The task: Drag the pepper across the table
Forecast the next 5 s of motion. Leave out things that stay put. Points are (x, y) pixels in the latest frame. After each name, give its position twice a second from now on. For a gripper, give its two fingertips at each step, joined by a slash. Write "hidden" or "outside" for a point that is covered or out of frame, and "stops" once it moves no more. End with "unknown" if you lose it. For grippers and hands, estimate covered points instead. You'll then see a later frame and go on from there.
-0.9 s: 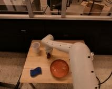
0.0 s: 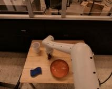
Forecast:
dark red pepper: (50, 56) (50, 57) (50, 57) (50, 57) (50, 58) (50, 58) (51, 58) (52, 58) (55, 56) (58, 56) (60, 57)
robot's right gripper: (49, 57)/(49, 57) (49, 57)/(49, 57) (50, 58)/(49, 58) (50, 58)/(49, 58) (50, 58)/(49, 58) (50, 58)/(50, 58) (50, 59)/(50, 59) (52, 58)/(51, 58) (54, 57)/(53, 57) (58, 56)/(57, 56) (60, 57)/(59, 57)

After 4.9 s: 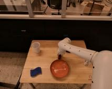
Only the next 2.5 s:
dark red pepper: (60, 57) (62, 58) (65, 59) (67, 60) (69, 62) (70, 63)
robot's right gripper: (59, 57)/(59, 57) (62, 58)/(61, 58) (65, 58)/(64, 58) (67, 60)/(67, 59) (69, 62)/(68, 62) (71, 63)/(70, 63)

